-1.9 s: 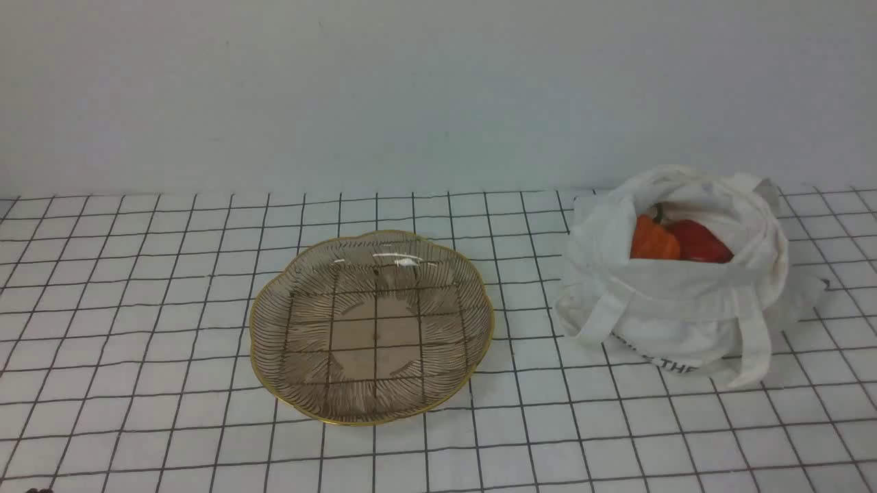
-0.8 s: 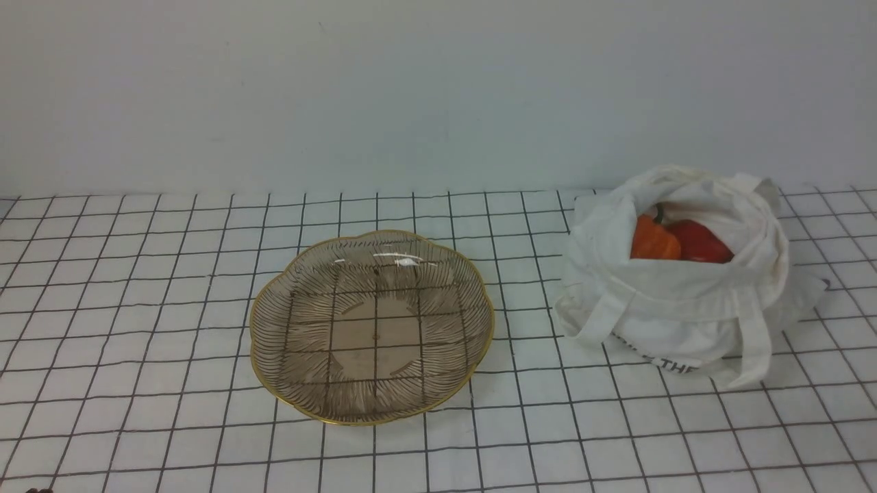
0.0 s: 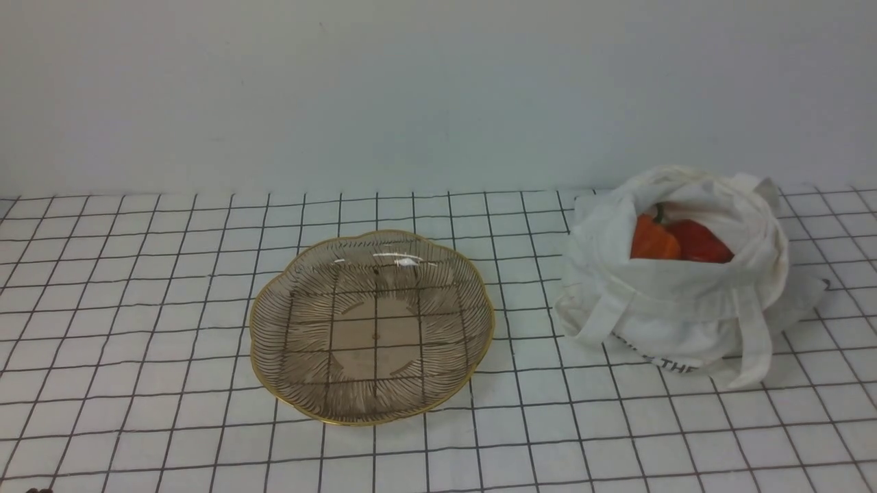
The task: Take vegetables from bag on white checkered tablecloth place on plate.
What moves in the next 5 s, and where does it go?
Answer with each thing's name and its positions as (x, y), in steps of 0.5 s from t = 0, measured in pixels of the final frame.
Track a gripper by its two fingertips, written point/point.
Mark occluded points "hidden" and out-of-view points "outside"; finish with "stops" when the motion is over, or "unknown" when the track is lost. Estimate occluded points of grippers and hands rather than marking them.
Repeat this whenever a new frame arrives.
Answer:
small orange pumpkin: (648, 248) (648, 247) (645, 246) (640, 240) (645, 259) (650, 268) (646, 271) (638, 267) (649, 244) (669, 209) (570, 234)
red bell pepper: (697, 246) (697, 246) (695, 245) (689, 239) (698, 252) (700, 272) (690, 277) (679, 268) stops
robot's right gripper: outside (741, 209)/(741, 209) (660, 207)/(691, 213) (634, 205)/(668, 212) (661, 225)/(661, 225) (711, 215)/(712, 215) (624, 250)/(659, 242) (601, 255)/(647, 232) (616, 267)/(653, 251) (664, 266)/(707, 249) (516, 215)/(556, 192)

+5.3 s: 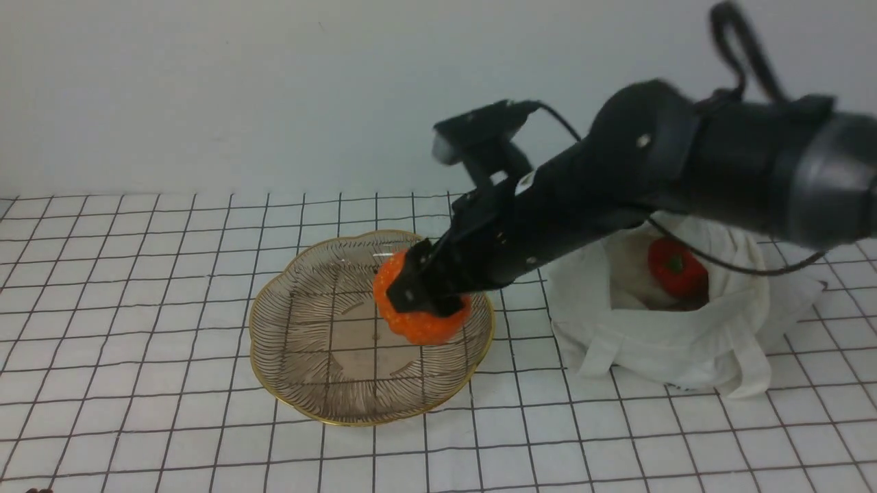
small orange pumpkin: (422, 296) (429, 342) (427, 321) (424, 308) stops
robot's right gripper: (404, 292)/(443, 266) (389, 317)/(442, 280) outside outside outside outside outside outside stops

